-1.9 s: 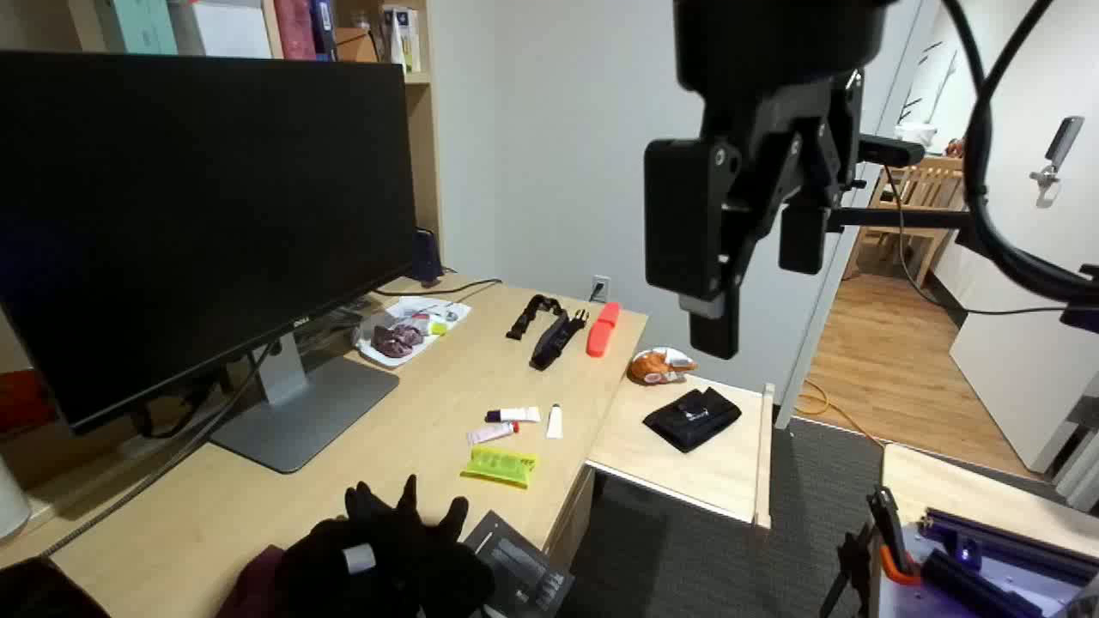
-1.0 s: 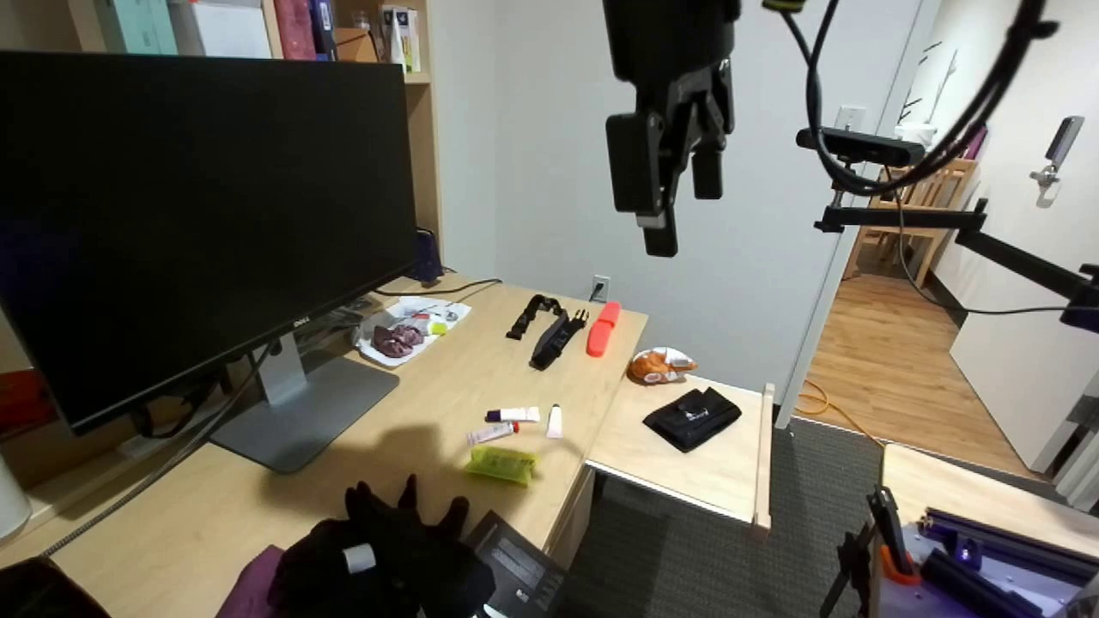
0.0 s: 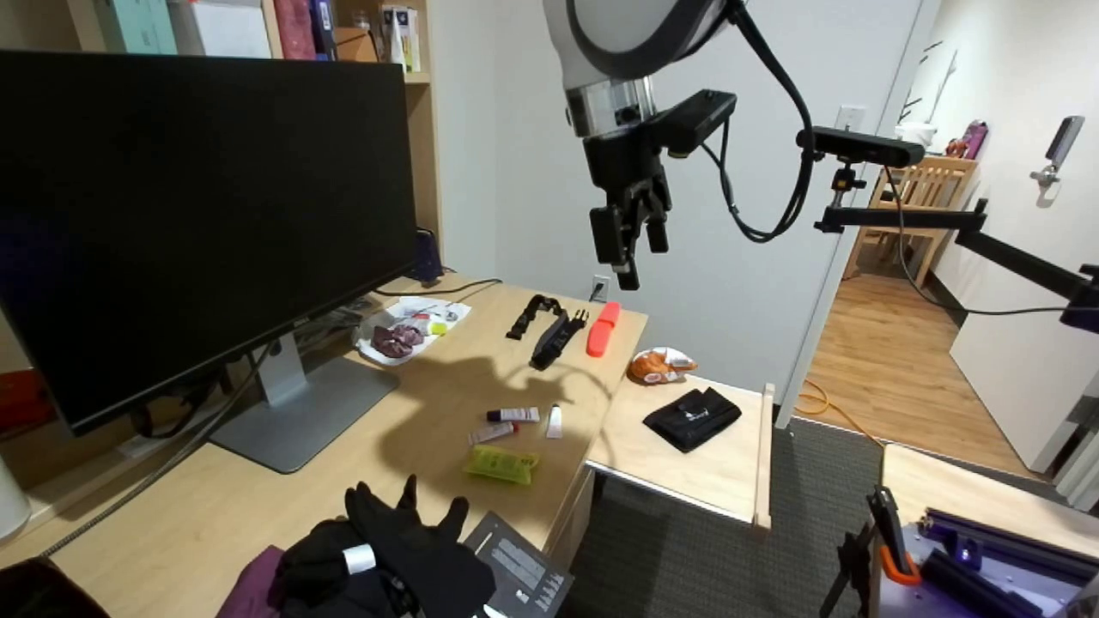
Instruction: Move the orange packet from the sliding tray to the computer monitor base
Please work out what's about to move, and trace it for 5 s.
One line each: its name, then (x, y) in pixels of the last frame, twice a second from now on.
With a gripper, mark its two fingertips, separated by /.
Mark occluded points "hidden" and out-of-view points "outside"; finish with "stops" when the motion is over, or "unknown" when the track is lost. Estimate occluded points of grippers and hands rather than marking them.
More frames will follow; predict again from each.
gripper: (660, 251)/(631, 286) (668, 276)/(654, 312) (679, 295)/(679, 329) (668, 297)/(669, 330) (665, 290)/(659, 313) (679, 290)/(668, 305) (682, 294)/(670, 307) (665, 303)/(656, 313) (682, 328)/(682, 339) (677, 343)/(681, 356) (678, 350)/(683, 363)

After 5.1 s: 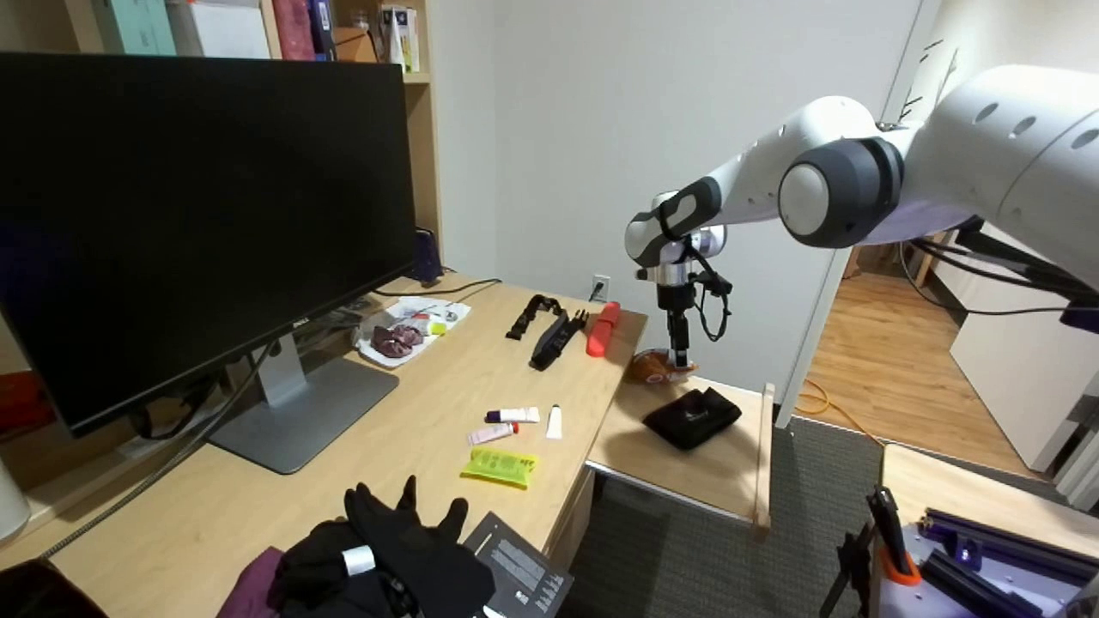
orange packet: (661, 367) (661, 366) (663, 364) (667, 356) (663, 337) (632, 345) (590, 375) (555, 379) (552, 359) (556, 351) (516, 340)
gripper: (679, 352)/(683, 365) (680, 362)/(682, 369) (682, 363)/(682, 364) (688, 357)/(689, 358) (685, 332)/(685, 333) (648, 339)/(649, 340) (605, 383)/(606, 385) (570, 385)/(572, 388) (574, 351)/(576, 354) (581, 354)/(583, 357) (538, 328)/(539, 331)

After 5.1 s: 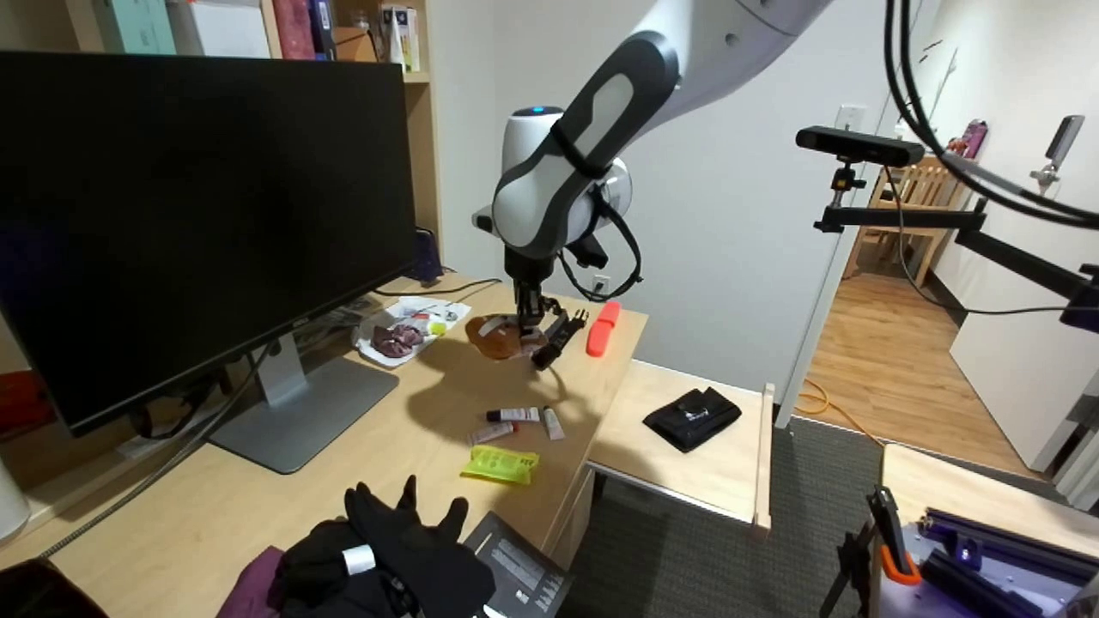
orange packet: (503, 336) (482, 349) (461, 361) (431, 374) (384, 389) (351, 396) (340, 395) stops
gripper: (526, 333)/(526, 335) (495, 353)/(496, 356) (498, 356)/(498, 358) (443, 370)/(442, 374) (398, 392)/(397, 395) (382, 384)/(378, 394) (375, 366)/(364, 396) (361, 343)/(345, 382) (376, 331)/(360, 369) (383, 318)/(350, 355) (408, 295)/(354, 328)

